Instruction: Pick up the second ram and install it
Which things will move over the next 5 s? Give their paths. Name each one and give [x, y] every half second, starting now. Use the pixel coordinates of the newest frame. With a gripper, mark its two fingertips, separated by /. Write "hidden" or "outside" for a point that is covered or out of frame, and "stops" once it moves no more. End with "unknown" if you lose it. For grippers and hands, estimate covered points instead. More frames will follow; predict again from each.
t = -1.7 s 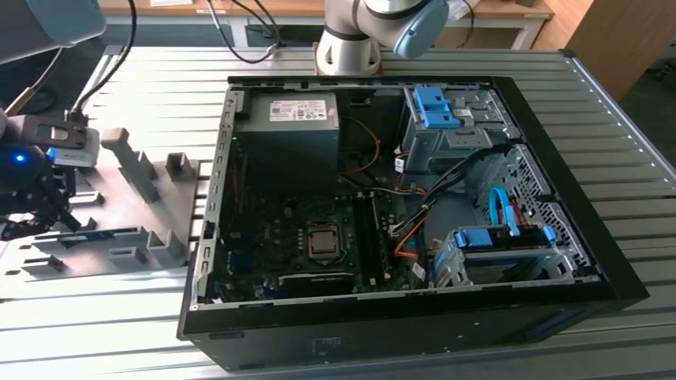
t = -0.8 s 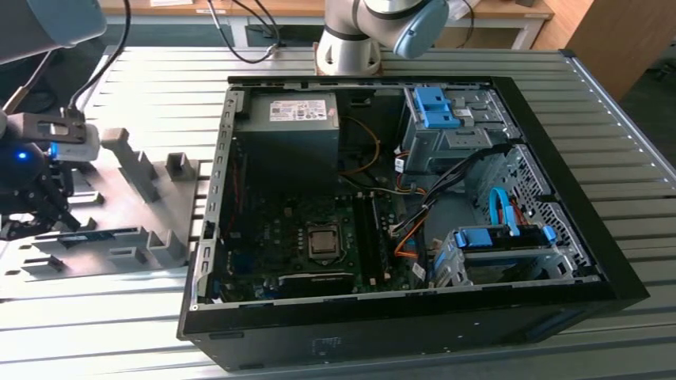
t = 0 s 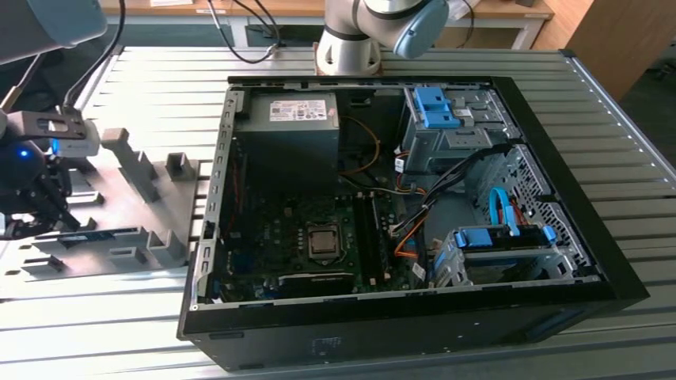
gripper: [73, 236]/[73, 236] [72, 237]/[72, 238] [72, 238]/[72, 238] [72, 238]/[72, 238] [73, 235]/[71, 241] [75, 230]/[69, 247] [85, 232]/[80, 249] [93, 235]/[88, 251] stops

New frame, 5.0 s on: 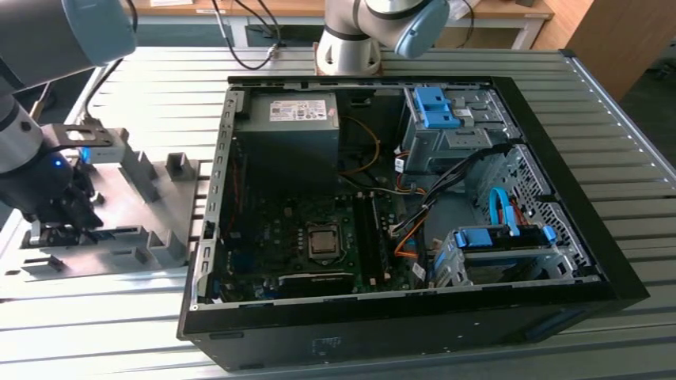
gripper: [97, 233]/[92, 250] [97, 233]/[93, 249] [97, 233]/[93, 249] [95, 240]/[95, 243] [95, 240]/[95, 242] [95, 240]/[95, 243] [95, 240]/[95, 242] [93, 238]/[93, 241] [91, 236]/[90, 238] [88, 233]/[87, 236] [86, 231]/[85, 234]

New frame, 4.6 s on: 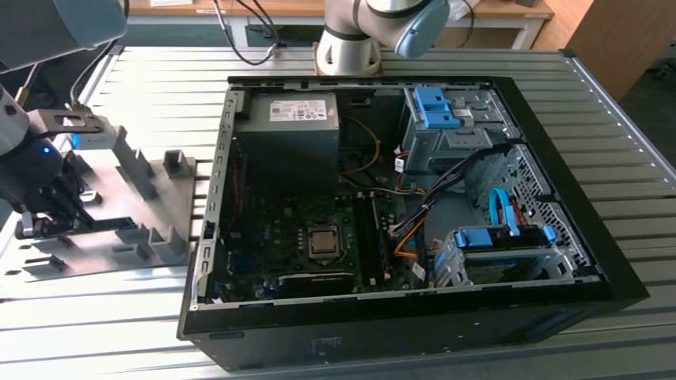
RAM stick: [80, 228] [79, 226] [77, 224] [76, 222] [75, 221] [73, 219] [72, 216] [70, 214] [68, 211] [66, 209] [64, 206]
gripper: [88, 233]/[87, 235] [85, 231]/[85, 233] [83, 229]/[83, 231] [81, 227]/[80, 229] [79, 225]/[78, 227] [77, 223]/[76, 225] [75, 221]/[74, 224] [73, 219]/[72, 221] [70, 216]/[69, 219] [67, 214]/[67, 217] [65, 212]/[64, 214]

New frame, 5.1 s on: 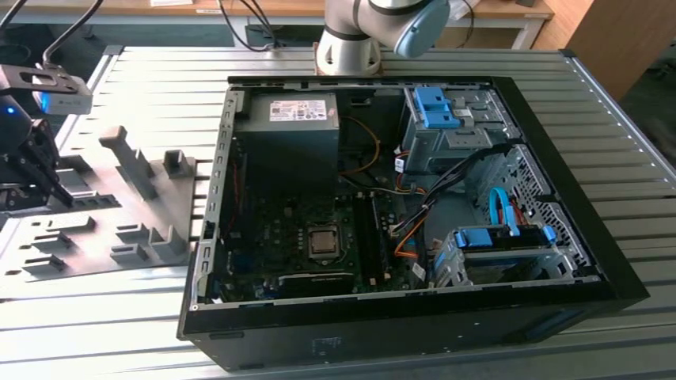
RAM stick: [63, 206] [61, 203] [59, 201] [57, 198] [55, 195] [53, 192] [50, 189] [48, 186] [45, 182] [43, 179] [40, 176]
gripper: [64, 211]/[63, 214] [62, 209]/[61, 211] [58, 206]/[58, 208] [55, 203]/[55, 206] [52, 200]/[51, 203] [49, 197]/[48, 200] [46, 194]/[45, 197] [43, 191]/[42, 194] [39, 188]/[38, 191] [36, 185]/[35, 188] [32, 182]/[31, 185]

